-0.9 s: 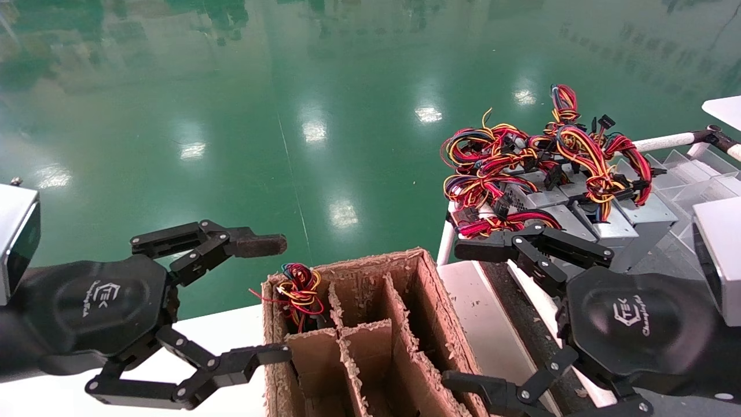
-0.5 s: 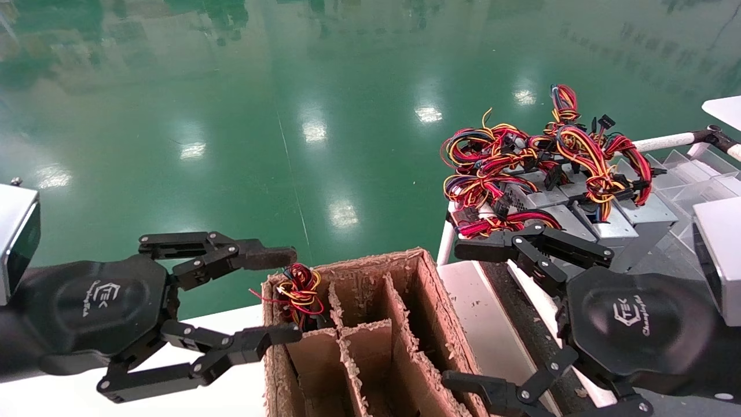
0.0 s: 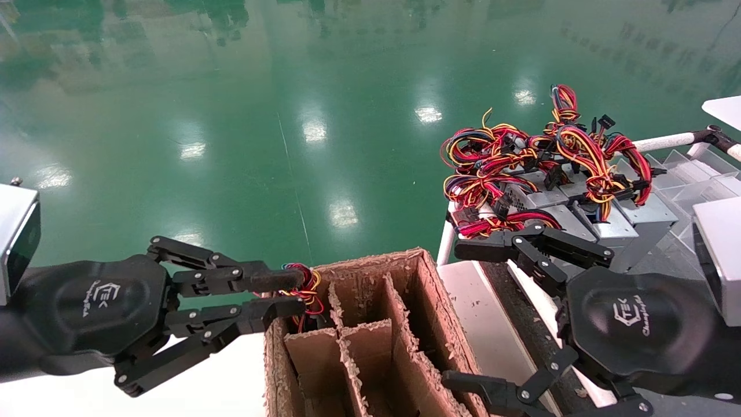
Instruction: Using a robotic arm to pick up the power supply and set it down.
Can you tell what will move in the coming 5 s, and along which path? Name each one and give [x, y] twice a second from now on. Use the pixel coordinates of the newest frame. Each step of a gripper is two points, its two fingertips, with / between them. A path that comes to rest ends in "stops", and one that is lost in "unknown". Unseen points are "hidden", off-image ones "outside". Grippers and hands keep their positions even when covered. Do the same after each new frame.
grey power supply with colored wires: [306, 317] [306, 317] [306, 317] [306, 317] [306, 317] [306, 317] [306, 317] [307, 316] [328, 292] [396, 225] [510, 225]
robot's left gripper: [303, 311]/[302, 274] [304, 296]/[304, 287] [304, 300]/[304, 283] [299, 323]/[299, 264] [286, 350]/[287, 245] [279, 361]/[281, 238] stops
robot's right gripper: [448, 378]/[454, 273] [448, 378]/[454, 273] [435, 341]/[449, 258] [393, 309]/[416, 251] [312, 307]/[341, 260] [285, 305]/[313, 263] [288, 298]/[306, 272] [296, 286]/[302, 277] [325, 241]/[329, 236] [417, 145]/[421, 142] [553, 108]/[555, 104]

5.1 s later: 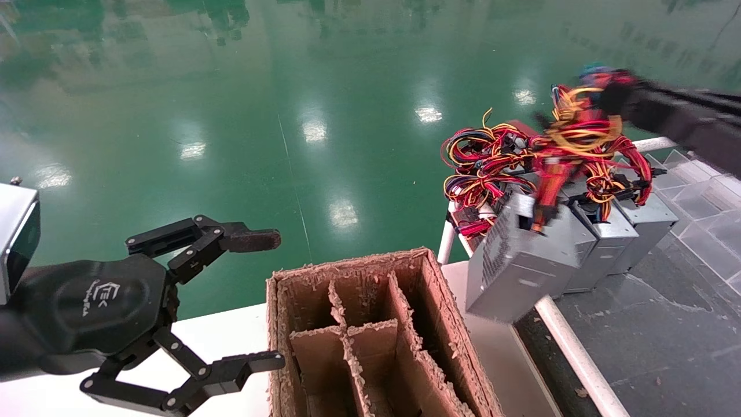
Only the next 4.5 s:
grey power supply with colored wires: [535, 228] [628, 229] [622, 244] [616, 259] [610, 275] [617, 275] stops
robot's right gripper: [582, 109]/[584, 105] [711, 115]/[713, 112] [722, 153]/[724, 150] [649, 191]/[651, 188] [644, 198]/[647, 193] [674, 176]/[687, 163] [692, 152]/[721, 127] [633, 174]/[659, 137] [565, 215]/[584, 164] [505, 278]/[517, 208]

